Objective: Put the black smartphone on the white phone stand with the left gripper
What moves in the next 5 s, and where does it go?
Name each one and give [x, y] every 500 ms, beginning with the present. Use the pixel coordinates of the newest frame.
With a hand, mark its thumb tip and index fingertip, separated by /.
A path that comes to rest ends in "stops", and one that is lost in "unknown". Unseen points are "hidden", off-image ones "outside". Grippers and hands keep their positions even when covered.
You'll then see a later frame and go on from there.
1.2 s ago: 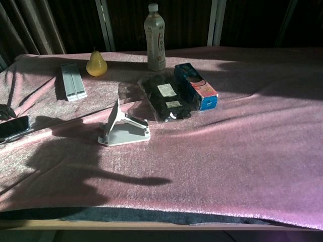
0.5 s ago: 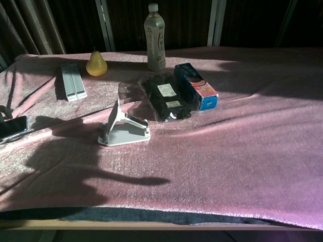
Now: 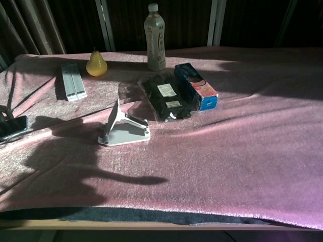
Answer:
black smartphone with blue back: [7, 129] [9, 123] [6, 100] [21, 87] [64, 91] [90, 89] [97, 88] [101, 94] [102, 98] [104, 102] [106, 103]
left robot hand: [3, 141]/[12, 118] [8, 134]/[15, 112] [5, 113]/[12, 89] [17, 100]/[29, 74] [59, 102]/[74, 76] [86, 98]/[99, 74] [95, 94]/[104, 73] [101, 99]/[107, 78] [102, 103]/[109, 82] [104, 109]/[111, 87] [106, 110]/[112, 88]

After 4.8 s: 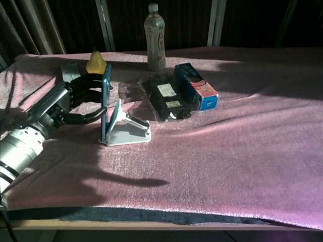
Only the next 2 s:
black smartphone with blue back: [106, 103] [107, 105] [108, 106] [112, 106] [114, 107]
left robot hand: [106, 109]/[112, 88] [107, 111]/[113, 90] [108, 112]/[114, 91] [109, 113]/[109, 77] [96, 110]/[94, 63]

